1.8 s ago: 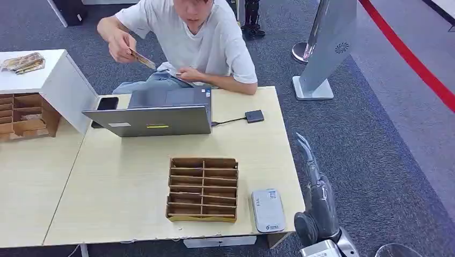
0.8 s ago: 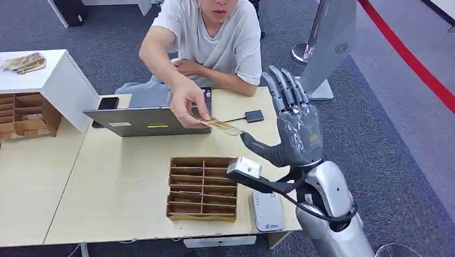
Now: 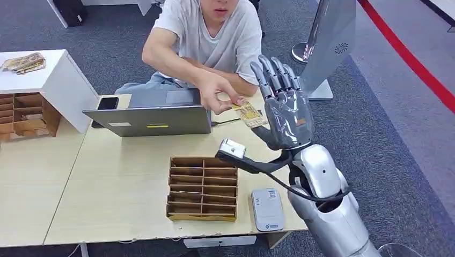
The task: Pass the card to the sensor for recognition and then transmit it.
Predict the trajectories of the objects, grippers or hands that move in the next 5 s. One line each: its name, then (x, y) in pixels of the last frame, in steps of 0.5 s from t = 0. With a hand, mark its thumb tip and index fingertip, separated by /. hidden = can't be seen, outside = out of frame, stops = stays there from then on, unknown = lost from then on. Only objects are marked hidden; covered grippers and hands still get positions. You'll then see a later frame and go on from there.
yellow printed card: (250, 114) (250, 106) (248, 104) (246, 102) (244, 136) (245, 179) (257, 218) (261, 220) (263, 213) (264, 208) (264, 208)
yellow printed card: hidden hidden hidden (189, 71) (208, 128) (218, 171) (220, 169) (219, 169) stops
yellow printed card: hidden hidden hidden hidden hidden (192, 58) (192, 59) (192, 73) (205, 113) (214, 156) (213, 193)
robot hand: (252, 126)/(252, 64) (248, 114)/(247, 85) (250, 109)/(251, 89) (252, 104)/(255, 94) (250, 138)/(251, 126) (251, 181)/(251, 167) (263, 220)/(263, 205) (268, 223)/(269, 207) (269, 218)/(270, 202) (271, 214)/(271, 198) (270, 214)/(270, 198)
human hand on the left: (232, 104)/(241, 103) (233, 102)/(242, 97) (211, 85)/(219, 83) (188, 69)/(196, 69) (205, 126)/(214, 130) (215, 169)/(225, 172) (210, 168)/(217, 171) (201, 155)/(206, 158) (205, 150)/(212, 151) (209, 157)/(218, 158) (212, 193)/(221, 196)
human hand on the right: outside outside outside (183, 70)/(174, 74) (185, 60)/(177, 65) (182, 55)/(175, 61) (182, 56)/(174, 62) (185, 63)/(175, 65) (185, 66)/(176, 69) (183, 67)/(177, 71) (181, 64)/(176, 69)

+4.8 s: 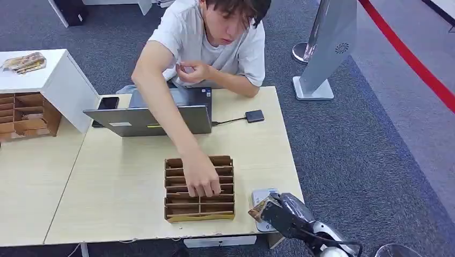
yellow printed card: (263, 209) (264, 207) (265, 203) (268, 202) (267, 202) (267, 202) (267, 201) (268, 200) (269, 191) (271, 168) (273, 146)
robot hand: (270, 214)/(270, 198) (271, 212)/(271, 197) (271, 209)/(272, 194) (271, 207)/(273, 193) (271, 207)/(272, 193) (271, 207)/(272, 193) (271, 206)/(273, 192) (272, 205)/(274, 191) (273, 195)/(275, 182) (275, 172)/(277, 161) (277, 149)/(279, 140)
human hand on the left: (210, 190)/(219, 193) (215, 197)/(224, 200) (212, 197)/(220, 203) (176, 102)/(173, 111) (180, 84)/(176, 94) (181, 83)/(177, 93) (181, 82)/(176, 91) stops
human hand on the right: (181, 64)/(176, 68) (181, 65)/(176, 70) (180, 63)/(175, 67) (180, 60)/(178, 67) (190, 67)/(192, 73) (189, 74)/(191, 81) (189, 75)/(191, 82) (189, 76)/(191, 82) (188, 73)/(189, 80) (186, 66)/(185, 73) (183, 59)/(180, 67)

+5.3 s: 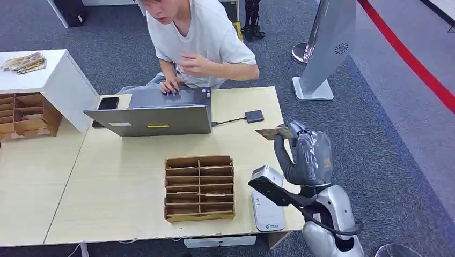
yellow printed card: (274, 133) (267, 117) (260, 102) (257, 100) hidden hidden hidden hidden hidden hidden hidden
robot hand: (279, 136)/(280, 127) (274, 120)/(274, 110) (265, 106)/(266, 95) (258, 105)/(261, 92) (244, 127)/(260, 79) (232, 133)/(254, 79) (221, 163)/(244, 103) (211, 190)/(231, 128) (215, 193)/(223, 139) (219, 195)/(220, 147) (221, 203)/(215, 159)
human hand on the right: (182, 55)/(178, 63) (252, 72)/(231, 101) (268, 92)/(241, 113) (260, 95)/(235, 96) (203, 65)/(196, 67) (191, 66)/(191, 72) (192, 70)/(193, 77) stops

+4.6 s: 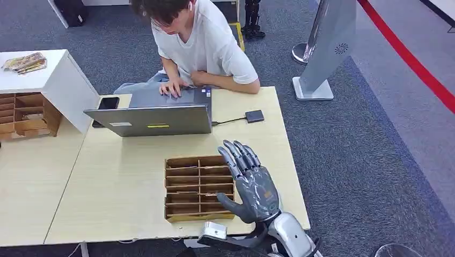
robot hand: (219, 195)/(220, 148) (222, 205)/(214, 162) (223, 213)/(210, 170) (223, 220)/(207, 178) (224, 219)/(209, 182) (225, 218)/(212, 186) (224, 215)/(213, 187) (222, 210)/(213, 183) (220, 206)/(212, 181) stops
human hand on the left: (186, 85)/(180, 96) (187, 85)/(180, 95) (187, 85)/(180, 96) (187, 86)/(179, 97) (178, 65)/(175, 72) (169, 44)/(172, 47) (167, 42)/(170, 46) (175, 71)/(173, 80) (176, 84)/(170, 97) (178, 84)/(173, 95) (180, 82)/(176, 93)

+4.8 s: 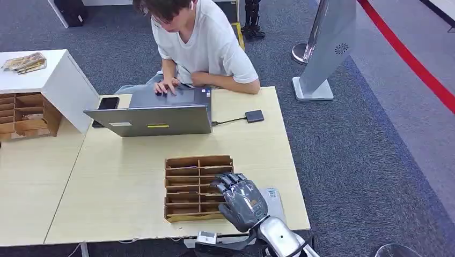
yellow printed card: (215, 195) (215, 195) (215, 195) (215, 195) (215, 195) (215, 195) (216, 195) (218, 197) (219, 197) (217, 189) (216, 174)
robot hand: (220, 207)/(212, 184) (220, 208)/(211, 184) (220, 208)/(211, 184) (219, 206)/(210, 183) (218, 206)/(210, 183) (218, 206)/(210, 183) (218, 205)/(211, 185) (218, 202)/(214, 190) (218, 200)/(216, 192) (215, 194)/(213, 185) (215, 182)/(214, 170)
human hand on the left: (179, 83)/(175, 94) (180, 80)/(176, 92) (181, 80)/(178, 92) (181, 81)/(177, 92) (178, 81)/(172, 88) (173, 82)/(167, 84) (170, 84)/(164, 83) (169, 87)/(164, 89) (168, 89)/(164, 92) (170, 89)/(166, 92) (172, 88)/(168, 92)
human hand on the right: (192, 74)/(194, 80) (192, 74)/(194, 80) (192, 74)/(194, 80) (192, 74)/(194, 80) (192, 74)/(194, 80) (192, 74)/(194, 80) (191, 74)/(194, 80) (190, 73)/(192, 80) (189, 73)/(191, 80) (186, 71)/(188, 79) (185, 54)/(173, 63)

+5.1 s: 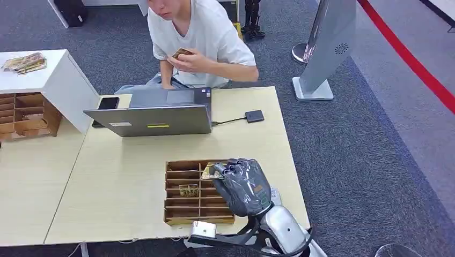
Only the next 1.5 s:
yellow printed card: (183, 55) (228, 108) (240, 129) (241, 116)
yellow printed card: (215, 170) (217, 159) (225, 143) (232, 119)
robot hand: (215, 180)/(215, 167) (216, 170)/(214, 158) (224, 153)/(220, 141) (230, 151)/(223, 121)
human hand on the right: (185, 50)/(169, 59) (236, 98)/(204, 104) (249, 119)/(213, 118) (249, 109)/(215, 105)

